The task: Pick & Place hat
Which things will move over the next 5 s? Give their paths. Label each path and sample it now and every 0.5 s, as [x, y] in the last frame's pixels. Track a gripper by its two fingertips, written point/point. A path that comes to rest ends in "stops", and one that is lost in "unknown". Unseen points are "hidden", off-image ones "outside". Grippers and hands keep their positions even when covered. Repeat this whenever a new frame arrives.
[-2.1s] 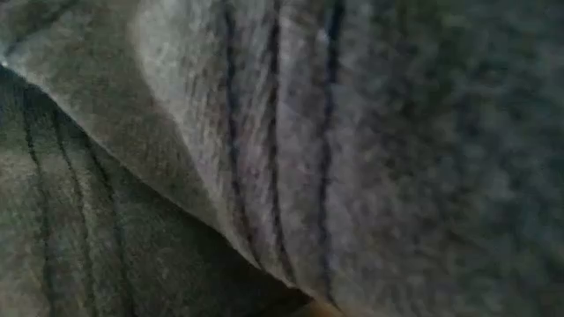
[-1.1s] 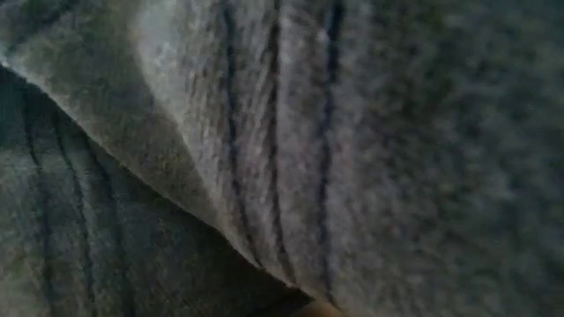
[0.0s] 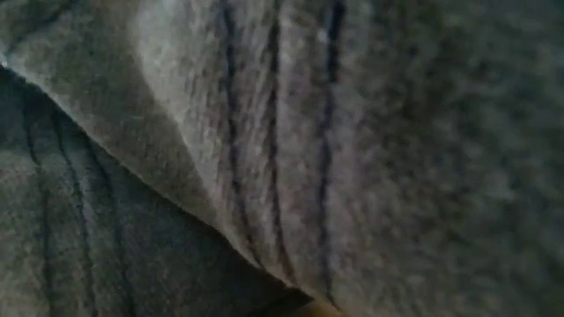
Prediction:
blue baseball cap: hidden hidden hidden hidden hidden [316, 70] [375, 114] [384, 137] [363, 171] [365, 174] [366, 175]
dark gray baseball cap: [97, 216] [97, 216] [97, 216] [97, 216] [100, 213] [105, 208] [106, 207] stops
dark gray baseball cap: [339, 137] [339, 137] [323, 144] [306, 151] hidden hidden hidden hidden hidden hidden hidden
clear plastic bin: hidden hidden hidden hidden hidden [363, 175] [373, 175] [375, 175] [368, 175] stops
robot's left gripper: [146, 89]/[136, 77] [146, 89]/[137, 76] [144, 94]/[139, 70] [143, 95]/[140, 69] [143, 95]/[141, 70] [145, 96]/[143, 71] [145, 96]/[143, 71] [146, 98]/[146, 74] [143, 100]/[142, 75] [81, 100]/[74, 71] outside
robot's right gripper: [451, 46]/[450, 80] [399, 140]/[405, 177] [401, 158]/[398, 208] [395, 136]/[388, 200] [390, 89]/[390, 90] outside [405, 66]/[405, 66] [395, 74]/[395, 74] [370, 134]/[372, 135] [370, 98]/[390, 111] [339, 19]/[359, 58]

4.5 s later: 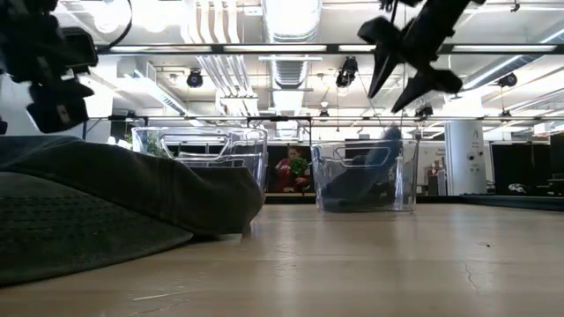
blue baseball cap: [22, 163] [25, 162] [27, 161] [38, 156] [55, 148] [201, 104] [348, 60] [388, 95] [378, 127] [370, 153] [371, 152]
dark gray baseball cap: [106, 207] [109, 208] [113, 208] [129, 208] [154, 208] [170, 208] [187, 208] [187, 208] [187, 208] [189, 208] [202, 209]
clear plastic bin: [200, 171] [200, 171] [200, 171] [200, 171] [200, 171] [206, 171] [212, 172] stops
robot's left gripper: [81, 100]/[74, 71] outside outside outside [28, 130]/[3, 98] outside outside outside outside [176, 37]/[184, 4] [128, 76]/[116, 41]
robot's right gripper: [370, 98]/[390, 111] [339, 19]/[359, 58] [172, 44]/[202, 96] [61, 102]/[103, 150] [94, 110]/[114, 132] outside outside [408, 45]/[408, 45] [394, 116]/[395, 116] [389, 135]/[397, 141] [385, 84]/[398, 99]

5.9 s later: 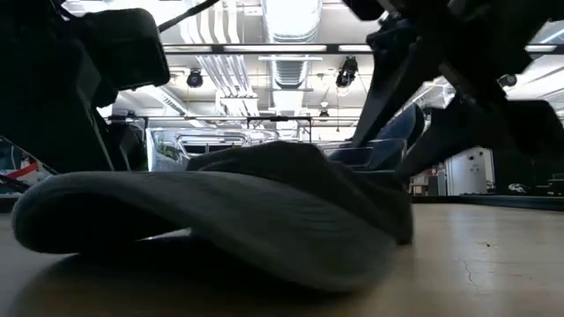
dark gray baseball cap: [225, 211] [293, 216] [361, 220] [367, 215] [265, 178] [218, 117] [230, 37] [235, 115] [214, 165] [215, 166] [219, 169]
robot's left gripper: [130, 212]/[105, 185] [286, 181]/[277, 108] [278, 63]/[268, 39] [229, 183]/[208, 176] [261, 155]/[249, 130] [245, 24]/outside outside outside outside outside outside
robot's right gripper: [358, 150]/[392, 179] [314, 132]/[343, 156] [531, 35]/outside outside [361, 125]/[400, 173] [346, 25]/[347, 26] outside [248, 64]/[249, 64] [217, 131]/[227, 141] [262, 64]/[284, 87] [562, 37]/outside

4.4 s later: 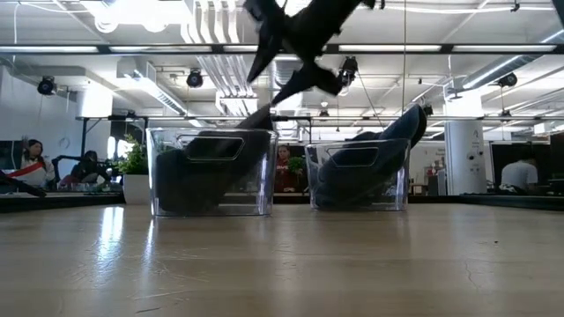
dark gray baseball cap: hidden hidden hidden [553, 210] [523, 203] [516, 201] [516, 201] [477, 216] [456, 195] [426, 133] [302, 55]
robot's left gripper: outside outside outside outside outside outside [486, 94]/[523, 68] [493, 173]/[540, 154] [496, 79]/[550, 22] outside outside
robot's right gripper: [248, 86]/[270, 105] [450, 36]/[475, 62] outside outside outside/[510, 24] outside outside outside outside [540, 25]/[540, 25] outside

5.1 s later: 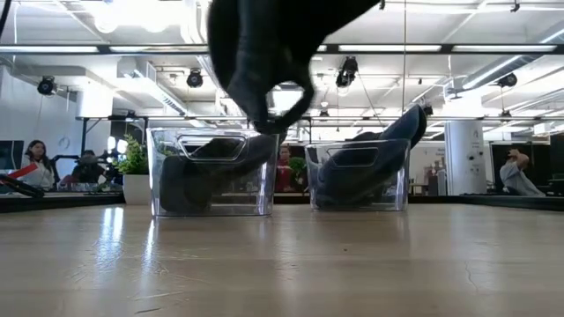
dark gray baseball cap: [273, 40] [238, 46] [231, 123] [220, 154] [226, 152] stops
robot's left gripper: outside outside outside outside outside outside outside outside outside [202, 24]/outside [188, 59]/[186, 39]
robot's right gripper: outside outside [248, 91]/[248, 91] [222, 132]/[225, 134] [247, 92]/[267, 102] outside/[299, 15] outside outside outside outside outside/[470, 18]

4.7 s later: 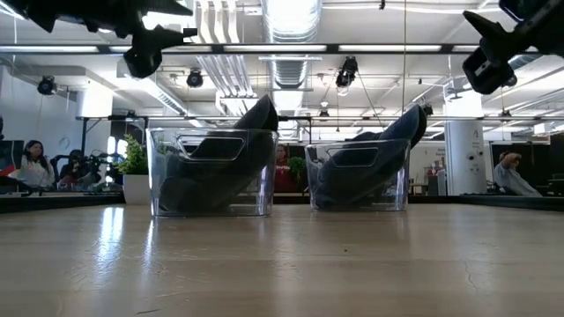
robot's left gripper: [195, 39]/[193, 17] [183, 66]/[182, 47] [173, 68]/[170, 48] [167, 88]/[164, 69] [153, 140]/[151, 124] [147, 155]/[147, 139] [147, 155]/[146, 139] [147, 155]/[147, 139] [147, 155]/[146, 139] [147, 143]/[144, 126] [142, 86]/[129, 73]
robot's right gripper: outside/[466, 9] outside/[463, 29] [492, 6]/[462, 35] [492, 6]/[462, 35] [492, 5]/[462, 34] outside/[473, 26] [491, 36]/[464, 50] [490, 50]/[463, 64] stops

